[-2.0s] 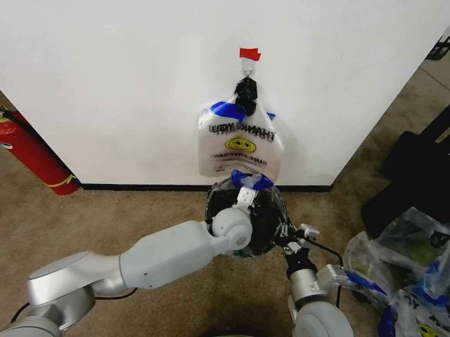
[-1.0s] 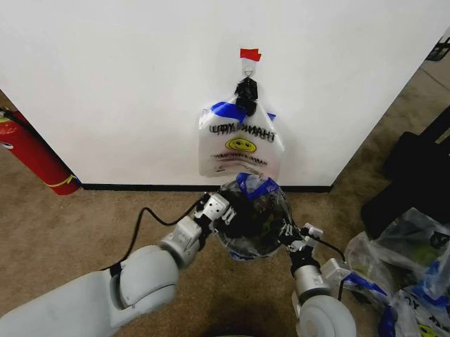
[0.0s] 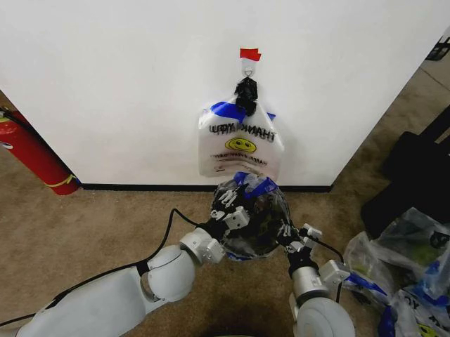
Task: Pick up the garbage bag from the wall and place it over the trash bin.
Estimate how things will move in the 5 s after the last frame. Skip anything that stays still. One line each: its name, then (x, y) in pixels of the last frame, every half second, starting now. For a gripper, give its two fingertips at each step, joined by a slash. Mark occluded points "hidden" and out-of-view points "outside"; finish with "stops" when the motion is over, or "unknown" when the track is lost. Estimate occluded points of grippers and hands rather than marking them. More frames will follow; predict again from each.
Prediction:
clear garbage bag with blue handles: (250, 217) (250, 217) (250, 217) (251, 217) (251, 218) (250, 218) (247, 219) (242, 224) (237, 231) (236, 234) (245, 232)
small dark round trash bin: (250, 220) (250, 220) (250, 220) (251, 220) (251, 221) (250, 222) (247, 225) (241, 232) (236, 237) (235, 238) (245, 233)
robot's left gripper: (247, 185)/(254, 197) (248, 190)/(248, 190) (243, 188)/(243, 189) (243, 199)/(249, 206) (247, 200)/(254, 206) (249, 200)/(249, 200) (249, 167)/(249, 167) (243, 157)/(243, 158) (249, 172)/(249, 172) (247, 180)/(249, 181) (237, 161)/(250, 175)
robot's right gripper: (283, 214)/(283, 214) (283, 214)/(282, 214) (283, 214)/(283, 214) (283, 215)/(283, 215) (283, 215)/(283, 215) (282, 216)/(282, 215) (277, 218)/(277, 218) (274, 219)/(274, 219) stops

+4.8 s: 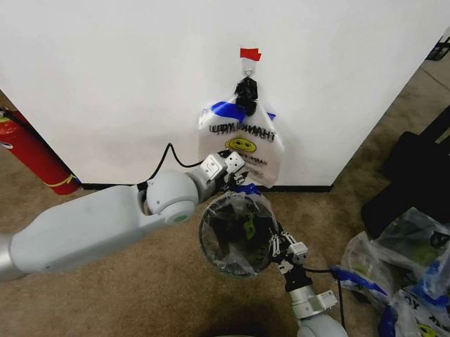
clear garbage bag with blue handles: (238, 232) (256, 230) (250, 232) (236, 238) (235, 240) (234, 241) (235, 239) (236, 239) stops
small dark round trash bin: (238, 235) (255, 230) (250, 232) (235, 238) (234, 240) (234, 241) (234, 240) (235, 239) stops
robot's left gripper: (239, 164)/(248, 173) (218, 149)/(245, 167) (123, 169)/(154, 168) (99, 200)/(133, 200) (94, 203)/(128, 202) (99, 207)/(131, 203) (103, 209)/(135, 205) (109, 208)/(141, 206) (156, 198)/(187, 207) (210, 194)/(232, 217) (241, 197)/(257, 222)
robot's right gripper: (270, 218)/(270, 218) (288, 222)/(287, 222) (281, 223)/(281, 223) (264, 224)/(264, 224) (260, 224)/(260, 224) (263, 226)/(260, 225) (268, 228)/(254, 223) (275, 232)/(255, 224) (281, 232)/(261, 226) stops

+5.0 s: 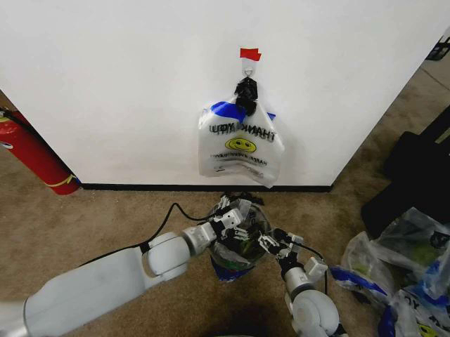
robot's left gripper: (241, 197)/(257, 222) (244, 191)/(257, 215) (249, 191)/(261, 215) (253, 191)/(264, 215) (254, 192)/(264, 215) (248, 187)/(262, 210) (232, 169)/(256, 186) (145, 167)/(175, 169) (80, 201)/(117, 196) (97, 197)/(136, 197) (101, 199)/(139, 199)
robot's right gripper: (281, 234)/(261, 227) (281, 233)/(260, 227) (281, 233)/(260, 227) (282, 233)/(260, 228) (281, 232)/(258, 230) (283, 229)/(259, 228) (296, 221)/(271, 223) (347, 215)/(315, 212) (356, 212)/(317, 211) (351, 215)/(311, 215) (342, 219)/(304, 219)

